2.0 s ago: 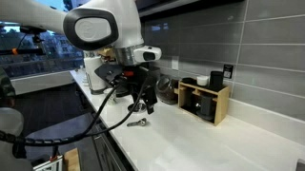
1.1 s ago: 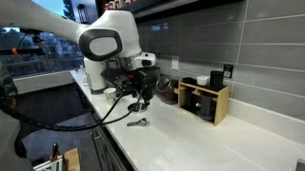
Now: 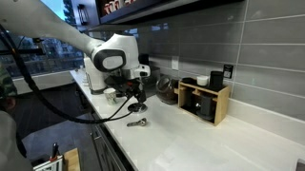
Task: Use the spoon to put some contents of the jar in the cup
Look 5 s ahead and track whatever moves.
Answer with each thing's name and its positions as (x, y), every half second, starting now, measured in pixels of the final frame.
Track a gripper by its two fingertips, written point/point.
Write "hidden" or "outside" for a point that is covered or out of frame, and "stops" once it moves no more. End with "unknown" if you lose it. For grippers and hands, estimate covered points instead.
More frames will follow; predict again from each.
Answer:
metal measuring spoon: (138, 123) (138, 123) (138, 123) (138, 123) (139, 119) (141, 116) (142, 111) (144, 102) (147, 92) (150, 87) (156, 84)
gripper: (141, 106)/(130, 99) (133, 118)/(124, 109) (131, 125)/(124, 113) (135, 128)/(129, 117) (137, 127)/(134, 121) (137, 123)/(137, 123) (140, 114)/(140, 114) (144, 95)/(144, 95) (144, 95)/(144, 95) (146, 92)/(146, 92) (153, 89)/(152, 89)

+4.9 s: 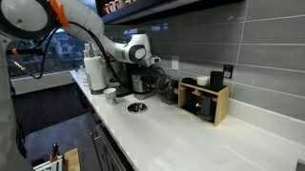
metal measuring spoon: (156, 84) (157, 83) (158, 83) (158, 82) (159, 82) (161, 84) (163, 85) (164, 86) (164, 85) (164, 84) (161, 84)
gripper: (152, 89)/(152, 89) (154, 89)/(153, 89) (157, 89)/(157, 89) (160, 88)/(160, 88) (159, 88)/(158, 88) (162, 89)/(162, 90) (165, 88)/(164, 89) (167, 88)/(162, 90) (168, 89)/(166, 89) (167, 87)/(167, 87) (163, 87)/(162, 87)

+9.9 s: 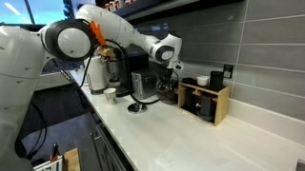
metal measuring spoon: (163, 88) (163, 87) (162, 87) (161, 87) (156, 83) (151, 79) (147, 78) (144, 77) (136, 78) (126, 79) (119, 80)
gripper: (163, 89)/(163, 88) (160, 87)/(160, 86) (157, 86)/(157, 85) (157, 86)/(157, 86) (155, 78)/(155, 78) (138, 73)/(137, 72) (132, 72)/(132, 72) (132, 72)/(132, 72) (124, 73)/(124, 72) (112, 76)/(112, 75) (108, 77)/(107, 76)

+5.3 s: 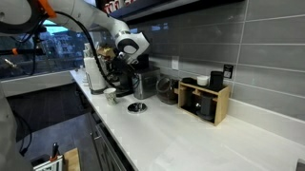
metal measuring spoon: (119, 80) (114, 85) (112, 86) (111, 87) (110, 88) (110, 88) (110, 88) (110, 87) (111, 87) (112, 87) (112, 85)
gripper: (108, 77)/(107, 77) (105, 81)/(104, 80) (105, 85)/(104, 85) (109, 88)/(108, 88) (109, 90)/(109, 90) (111, 90)/(110, 90) (111, 89)/(110, 89) (110, 88)/(110, 89) (112, 89)/(112, 89) stops

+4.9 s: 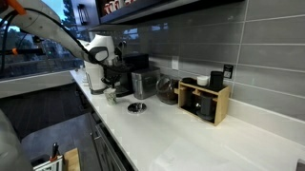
metal measuring spoon: (112, 85) (112, 84) (114, 82) (119, 79) (120, 79) (127, 78) (139, 80) (149, 81) (150, 81) (152, 82) (158, 84)
gripper: (114, 88)/(113, 88) (113, 87)/(113, 87) (113, 83)/(112, 83) (113, 84)/(113, 84) (114, 84)/(113, 84) (123, 83)/(122, 83) (136, 84)/(136, 84) (147, 85)/(147, 85) (148, 85)/(147, 84) (151, 86)/(150, 86) (156, 88)/(156, 88)

